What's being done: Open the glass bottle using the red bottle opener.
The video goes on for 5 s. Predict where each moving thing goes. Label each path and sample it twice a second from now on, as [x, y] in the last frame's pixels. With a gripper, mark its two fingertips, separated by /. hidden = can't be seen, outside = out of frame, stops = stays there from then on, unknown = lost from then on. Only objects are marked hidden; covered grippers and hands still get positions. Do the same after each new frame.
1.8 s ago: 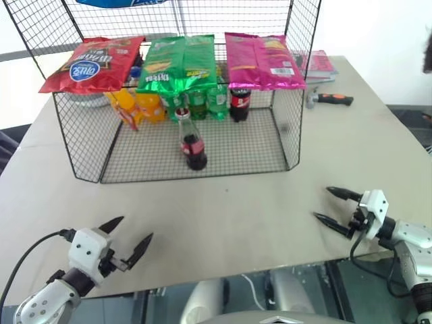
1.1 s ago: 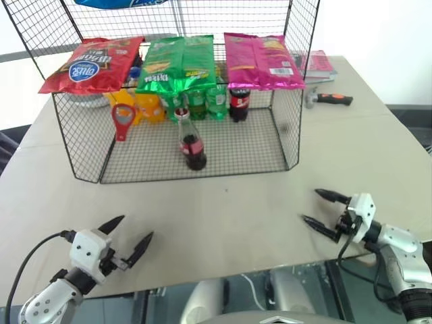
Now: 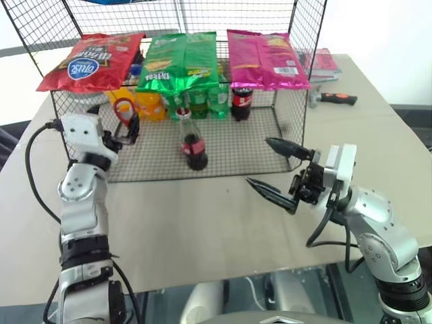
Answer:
red bottle opener: [126, 113] [132, 109] [145, 116] [159, 123] [190, 142] [209, 151] [221, 157] [237, 153] [257, 144] [262, 127] [261, 120]
left gripper: [100, 105]/[136, 112] [127, 109]/[134, 109] [141, 115]/[148, 116] [155, 121]/[161, 123] [190, 138]/[195, 140] [209, 149]/[213, 152] [221, 156]/[226, 159] [216, 151]/[221, 156] [202, 146]/[213, 153] [171, 131]/[199, 140] [175, 123]/[204, 135]
right gripper: [265, 139]/[246, 178] [263, 138]/[242, 176] [258, 144]/[239, 179] [254, 151]/[236, 182] [244, 160]/[227, 186] [230, 172]/[219, 190] [223, 181]/[218, 190] [237, 177]/[233, 181] [254, 164]/[250, 168] [263, 140]/[258, 145] [264, 130]/[259, 136]

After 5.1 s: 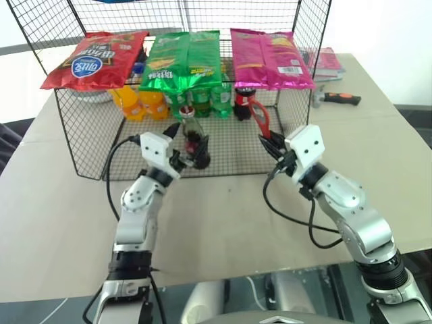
red bottle opener: [261, 120] [259, 122] [257, 122] [259, 122] [260, 119] [260, 120] [260, 120] [261, 121] [260, 120] [258, 118] [242, 131]
glass cola bottle: [195, 140] [196, 140] [208, 154] [227, 167] [226, 168] stops
red bottle cap: [186, 110] [186, 110] [205, 125] [232, 140] [226, 142] [217, 145] [219, 141] stops
left gripper: [180, 122]/[208, 135] [190, 123]/[213, 130] [205, 136]/[228, 148] [228, 148]/[250, 165] [224, 149]/[247, 165] [219, 151]/[242, 166] [216, 140]/[242, 163] [221, 134]/[245, 159] [226, 136]/[244, 155] [226, 136]/[242, 151] [223, 136]/[239, 148]
right gripper: [264, 130]/[259, 136] [262, 132]/[257, 137] [261, 132]/[255, 138] [262, 132]/[257, 136] [263, 130]/[258, 135] [263, 130]/[258, 135] [263, 130]/[258, 135] [264, 131]/[259, 136] [263, 129]/[259, 134] [261, 127]/[257, 132] [251, 134]/[247, 139]

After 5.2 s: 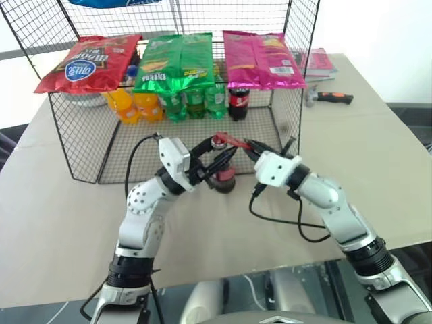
red bottle opener: [232, 140] [229, 139] [226, 138] [225, 137] [226, 139] [223, 140] [215, 142] [216, 142] [218, 140] [221, 138] [223, 137]
red bottle cap: [219, 140] [218, 140] [218, 139] [218, 140] [217, 140] [214, 141] [207, 143] [208, 143] [210, 142] [212, 141] [214, 140]
left gripper: [221, 135]/[237, 147] [219, 135]/[236, 147] [217, 136]/[235, 146] [216, 136]/[235, 146] [216, 136]/[234, 146] [214, 137]/[235, 148] [210, 140]/[237, 152] [211, 140]/[238, 152] stops
right gripper: [244, 139]/[241, 144] [243, 133]/[240, 138] [242, 126]/[239, 132] [241, 124]/[238, 131] [241, 129]/[238, 136] [237, 130]/[235, 137] [230, 132]/[227, 140] [231, 131]/[229, 139] [233, 129]/[231, 137] [235, 128]/[233, 135] [237, 127]/[235, 134]

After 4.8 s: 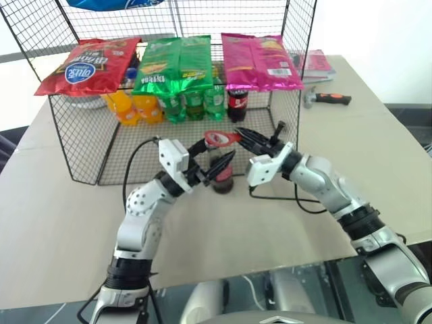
red bottle opener: [223, 138] [224, 137] [224, 138] [225, 139] [225, 140] [224, 138] [224, 137] [225, 129] [226, 120] [229, 114] [229, 112]
left gripper: [212, 137]/[236, 151] [214, 139]/[231, 149] [213, 140]/[227, 149] [214, 140]/[227, 149] [214, 140]/[227, 149] [212, 139]/[226, 148] [214, 139]/[227, 148] [215, 139]/[229, 147] [215, 138]/[231, 146] [215, 137]/[231, 146] [213, 138]/[231, 151]
right gripper: [236, 128]/[234, 134] [237, 127]/[235, 134] [237, 127]/[235, 134] [238, 130]/[236, 136] [238, 131]/[236, 138] [237, 128]/[235, 135] [239, 124]/[237, 132] [238, 112]/[237, 120] [238, 98]/[236, 106] [241, 93]/[239, 101] [242, 92]/[240, 99]

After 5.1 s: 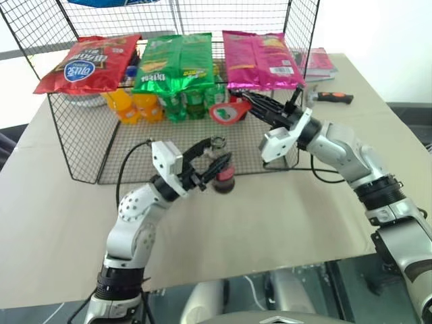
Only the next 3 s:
red bottle opener: [229, 111] [230, 112] [235, 112] [244, 122] [253, 154] [263, 183] [267, 192]
left gripper: [213, 138]/[232, 153] [211, 139]/[233, 155] [211, 147]/[232, 164] [203, 158]/[222, 175] [181, 170]/[201, 187] [159, 187]/[181, 204] [143, 202]/[167, 222]
right gripper: [242, 92]/[240, 99] [243, 94]/[242, 101] [250, 95]/[248, 103] [256, 113]/[254, 120] [259, 158]/[256, 164] [282, 189]/[272, 204] [315, 187]/[303, 211]

